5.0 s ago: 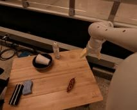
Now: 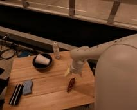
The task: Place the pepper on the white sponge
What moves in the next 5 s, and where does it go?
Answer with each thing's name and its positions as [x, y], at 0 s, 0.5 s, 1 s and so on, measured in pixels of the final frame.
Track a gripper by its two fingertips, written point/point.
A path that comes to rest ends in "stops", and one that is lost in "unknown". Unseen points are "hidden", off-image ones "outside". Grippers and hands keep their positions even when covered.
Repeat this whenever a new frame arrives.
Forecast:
dark red pepper: [71, 85] [71, 85] [71, 85] [71, 85] [71, 85] [72, 85] [72, 85] [65, 82] [58, 80] [51, 77] [43, 74]
robot's right gripper: [66, 77]/[81, 77] [64, 78]/[78, 77] [62, 79]/[77, 78] [63, 80]/[78, 79] [65, 82]/[79, 82] [68, 84]/[75, 84] [71, 83]/[73, 84] [66, 81]/[68, 80] [61, 73]/[64, 73] [52, 72]/[54, 71] [43, 73]/[45, 72]

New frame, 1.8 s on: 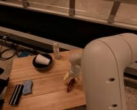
dark red pepper: [71, 85] [72, 85] [73, 86] [68, 83] [60, 81] [53, 78] [46, 75] [41, 76] [36, 78] [32, 80] [27, 83]
robot's right gripper: [65, 81]/[78, 81] [66, 84]/[76, 84] [71, 84]/[73, 84] [69, 83]/[71, 83] [63, 75]/[66, 75] [56, 72]/[59, 72] [46, 73]/[48, 72] [36, 74]/[39, 73] [29, 76]/[31, 75] [24, 78]/[26, 76] [18, 80]/[21, 79]

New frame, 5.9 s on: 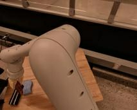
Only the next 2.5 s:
dark red pepper: [19, 87] [20, 87] [24, 86] [26, 86] [27, 86] [28, 85]
robot's right gripper: [16, 88]/[19, 86] [18, 87]/[20, 85] [22, 85]/[24, 84] [23, 86]/[25, 85] [25, 83]/[28, 82] [21, 87]/[30, 82]

